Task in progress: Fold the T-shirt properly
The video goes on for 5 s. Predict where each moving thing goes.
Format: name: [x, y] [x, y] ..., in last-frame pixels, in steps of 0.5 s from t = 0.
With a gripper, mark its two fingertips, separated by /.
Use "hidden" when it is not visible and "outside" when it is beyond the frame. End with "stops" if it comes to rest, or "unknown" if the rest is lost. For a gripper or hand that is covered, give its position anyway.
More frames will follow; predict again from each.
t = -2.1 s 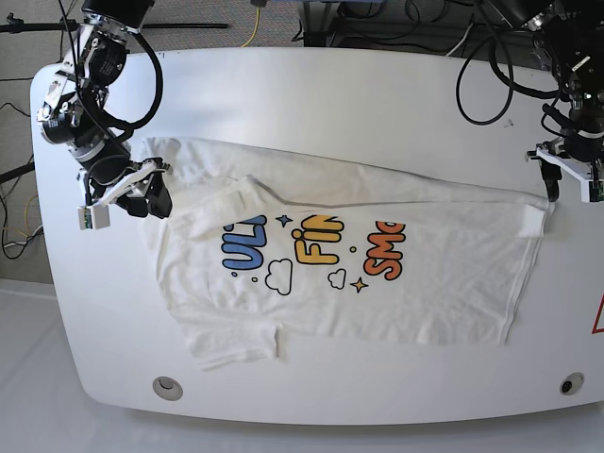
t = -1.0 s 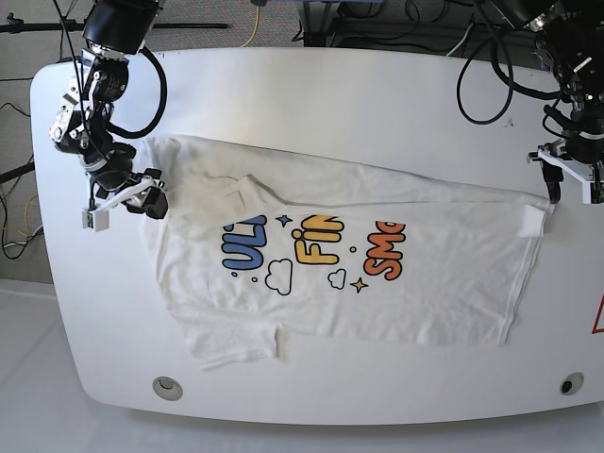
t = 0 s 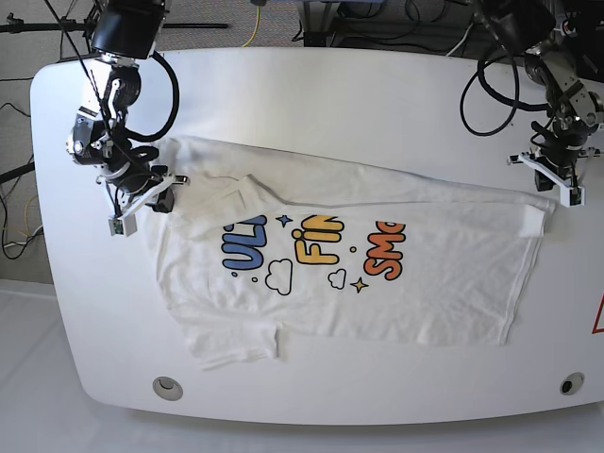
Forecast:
robot's left gripper: [544, 190]/[544, 190] [538, 182]/[537, 182] [559, 190]/[539, 192] [586, 224]/[571, 226] [560, 253]/[537, 256] [560, 248]/[537, 250] [557, 237]/[541, 239] [543, 229]/[533, 229] [529, 242]/[511, 240] [526, 245]/[514, 243] [533, 229]/[516, 229]
robot's right gripper: [171, 209]/[170, 209] [195, 206]/[194, 205] [196, 201]/[195, 201] stops

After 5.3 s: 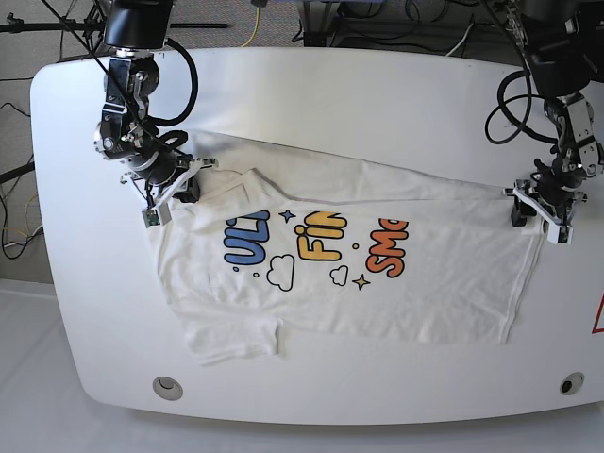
white printed T-shirt: [336, 249] [340, 244] [343, 240] [347, 226] [346, 214] [348, 209] [351, 197] [350, 188] [351, 180] [351, 173] [350, 169]
robot's left gripper: [533, 223]/[517, 222] [537, 218]/[522, 216] [550, 203]/[526, 199] [546, 180]/[525, 176] [544, 167]/[523, 161] [536, 159]/[526, 156] [531, 144]/[528, 143] [537, 137]/[527, 133] [529, 125]/[528, 124] [521, 100]/[519, 100] [524, 110]/[512, 102]
robot's right gripper: [196, 198]/[195, 198] [196, 198]/[195, 198] [197, 196]/[196, 196] [197, 186]/[196, 186] [194, 175]/[193, 175] [193, 169]/[192, 169] [197, 159]/[196, 159] [198, 147]/[197, 147] [198, 140]/[197, 140] [198, 137]/[196, 137] [198, 134]/[197, 135]

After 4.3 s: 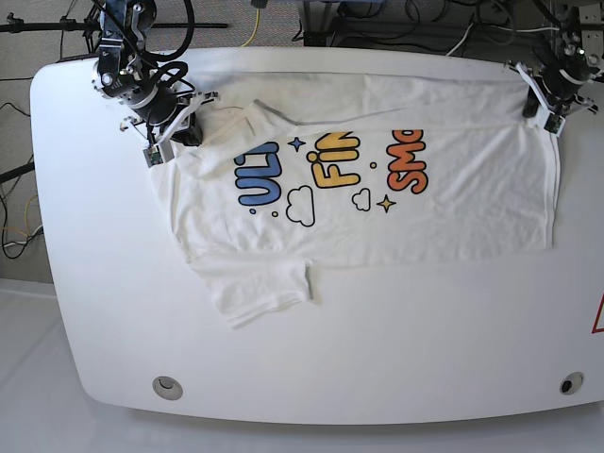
robot's left gripper: [524, 108]/[522, 107] [520, 102]/[518, 100] [524, 120]/[510, 111] [526, 118]/[521, 115] [540, 141]/[537, 139] [563, 147]/[554, 143] [568, 166]/[560, 163] [581, 215]/[558, 203] outside/[573, 235] [597, 214]/[569, 208] [580, 244]/[552, 242]
robot's right gripper: [198, 139]/[197, 139] [198, 134]/[197, 134] [198, 134]/[197, 135] [197, 135]/[196, 136] [197, 134]/[196, 134] [196, 134]/[195, 134] [196, 134]/[195, 134] [196, 135]/[195, 135] [196, 136]/[195, 136] [206, 135]/[185, 140] [201, 135]/[181, 140]

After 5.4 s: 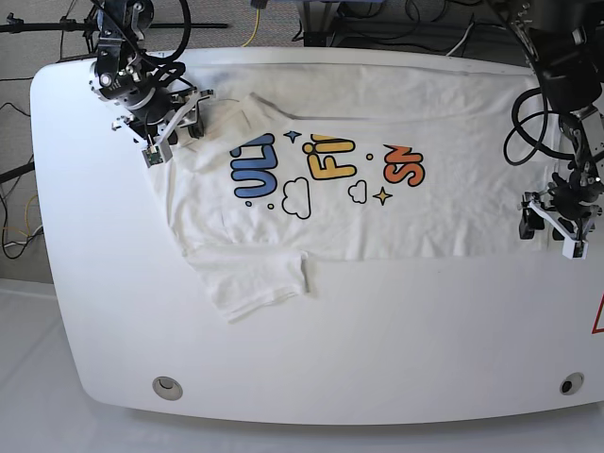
robot's left gripper: [554, 240]/[526, 238] [545, 252]/[516, 250] [540, 248]/[513, 248] [540, 241]/[513, 242] [544, 243]/[517, 244] [560, 239]/[534, 242] [561, 239]/[535, 243] [565, 242]/[540, 245] [565, 240]/[539, 244] [557, 235]/[532, 240] [554, 237]/[529, 243]

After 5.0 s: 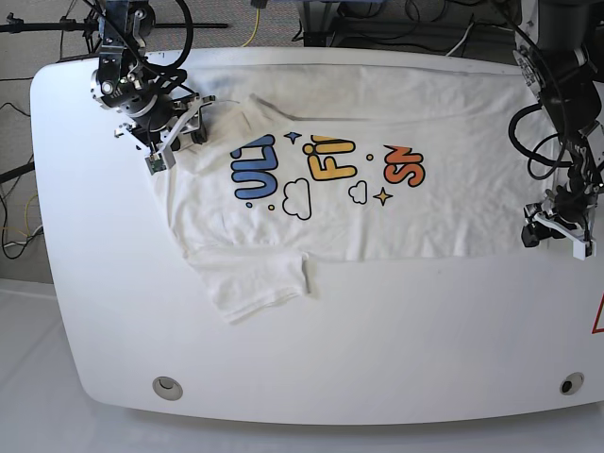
robot's left gripper: [554, 237]/[529, 243] [553, 237]/[530, 243] [552, 236]/[529, 242] [543, 236]/[542, 236] [545, 236]/[540, 237] [546, 236]/[540, 237] [546, 234]/[541, 236] [547, 239]/[546, 239] [544, 233]/[543, 233] stops
robot's right gripper: [203, 141]/[181, 147] [203, 141]/[181, 147] [203, 141]/[181, 147] [203, 141]/[181, 147] [207, 142]/[185, 149] [206, 143]/[184, 149] [204, 165]/[181, 172] [199, 214]/[176, 220] [199, 226]/[173, 233] [211, 247]/[180, 253] [232, 262]/[204, 264]

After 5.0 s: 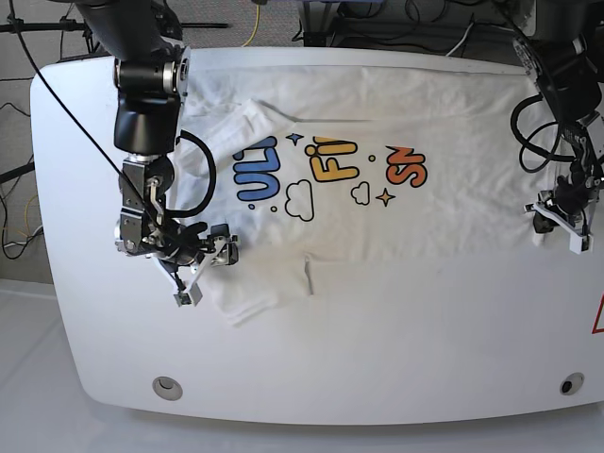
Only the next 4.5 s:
robot's right gripper: [232, 262]/[204, 264] [235, 278]/[210, 278] [238, 284]/[213, 283] [239, 287]/[215, 284] [240, 289]/[218, 286] [232, 283]/[231, 283] [230, 280]/[229, 280] [226, 275]/[224, 275] [213, 290]/[211, 290] [214, 289]/[213, 290]

